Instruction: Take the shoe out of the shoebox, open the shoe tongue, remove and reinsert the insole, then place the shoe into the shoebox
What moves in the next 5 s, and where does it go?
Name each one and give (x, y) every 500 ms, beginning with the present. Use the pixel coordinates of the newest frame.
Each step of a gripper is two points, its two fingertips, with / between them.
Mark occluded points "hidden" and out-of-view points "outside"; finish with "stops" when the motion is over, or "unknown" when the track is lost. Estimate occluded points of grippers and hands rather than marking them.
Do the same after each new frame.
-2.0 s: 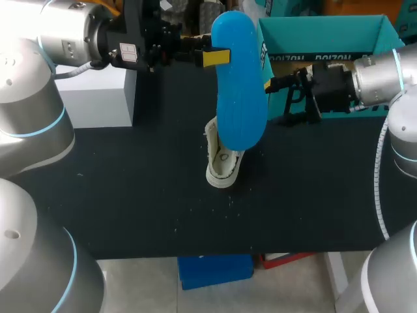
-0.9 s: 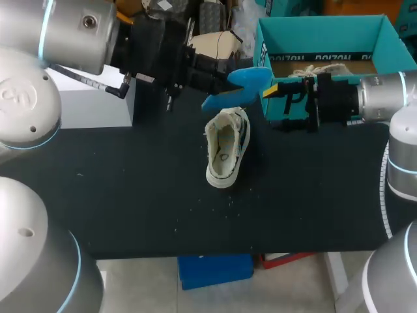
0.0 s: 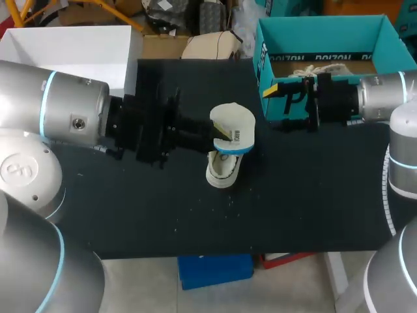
white and blue insole: (233, 128) (233, 143) (224, 162) (216, 166) (218, 150) (222, 142) stops
robot's left gripper: (230, 138)/(230, 141) (231, 161)/(230, 163) (223, 189)/(222, 190) (211, 194)/(210, 195) (216, 173)/(215, 174) (219, 166)/(218, 167) stops
robot's right gripper: (263, 97)/(268, 123) (263, 97)/(267, 123) (263, 96)/(268, 123) (263, 96)/(268, 123) (263, 96)/(268, 123) (262, 97)/(267, 124) (241, 117)/(242, 140) (231, 123)/(232, 137) (223, 129)/(225, 139) (221, 134)/(222, 139) (221, 137)/(221, 138)

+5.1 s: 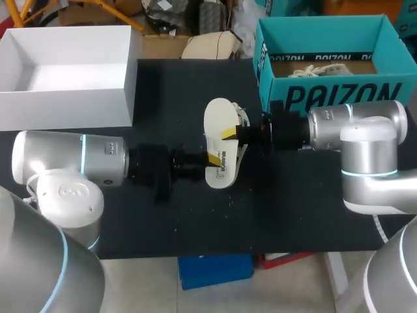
robot's left gripper: (220, 165)/(216, 172) (223, 154)/(202, 176) (225, 154)/(196, 173) (236, 159)/(199, 163) (238, 159)/(199, 160) (239, 154)/(200, 155) (234, 128)/(196, 130) (231, 100)/(194, 102) (234, 90)/(200, 92) (239, 105)/(203, 108) (238, 146)/(201, 150)

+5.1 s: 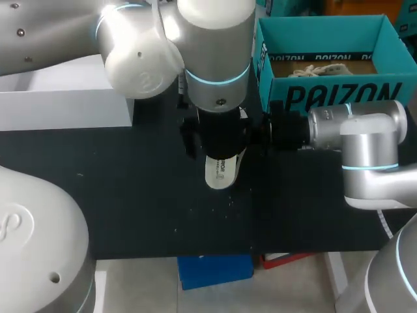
robot's left gripper: (238, 152)/(200, 157) (237, 162)/(199, 167) (237, 160)/(199, 166) (222, 162)/(187, 170) (209, 159)/(180, 173) (194, 155)/(174, 173) (183, 152)/(179, 171) (194, 149)/(202, 166) (213, 144)/(216, 158) (221, 147)/(222, 156) (227, 146)/(227, 148)

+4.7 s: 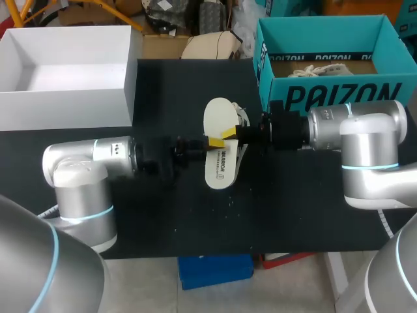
white and blue insole: (221, 142) (221, 143) (212, 159) (197, 185) (192, 194) (188, 192) (186, 192) (186, 192) (188, 188) (196, 180) (204, 173)
robot's left gripper: (224, 145)/(225, 152) (227, 147)/(227, 148) (221, 161)/(221, 162) (201, 186)/(200, 188) (196, 197)/(196, 198) (195, 200)/(194, 202) (192, 195)/(191, 197) (192, 195)/(191, 197) (193, 196)/(192, 198) (200, 184)/(199, 185) (208, 178)/(207, 179)
robot's right gripper: (221, 137)/(221, 138) (221, 137)/(221, 138) (237, 116)/(242, 130) (257, 122)/(273, 134) (261, 124)/(281, 135) (262, 133)/(286, 134) (265, 146)/(293, 142) (275, 164)/(304, 154) (287, 172)/(317, 162) stops

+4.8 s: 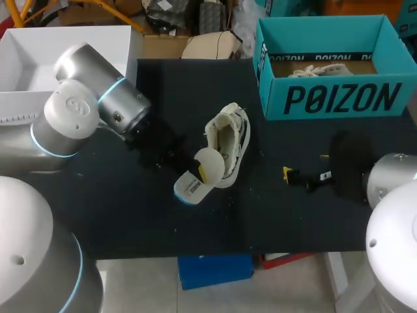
white and blue insole: (201, 176) (208, 167) (215, 160) (219, 155) (221, 153) (221, 153) (221, 153) (223, 151) stops
robot's left gripper: (205, 181)/(204, 183) (213, 173)/(212, 174) (220, 165)/(218, 167) (225, 159)/(223, 161) (235, 153)/(225, 162) (224, 165)/(213, 173) (216, 170)/(210, 174) (217, 166)/(215, 167) (222, 161)/(220, 163) (223, 157)/(221, 158) (231, 157)/(222, 164)

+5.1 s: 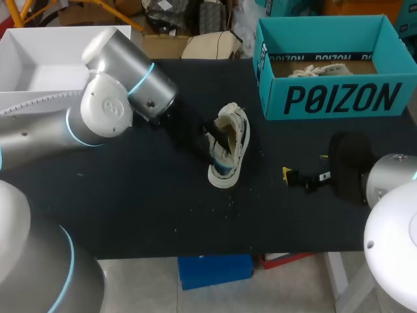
robot's left gripper: (231, 153)/(218, 162) (213, 158)/(208, 160) (213, 161)/(213, 161) (218, 165)/(218, 165) (217, 161)/(217, 161) (222, 167)/(222, 167) (231, 153)/(231, 153) (201, 122)/(201, 122) (201, 112)/(201, 112) (223, 115)/(223, 115) (223, 134)/(223, 134)

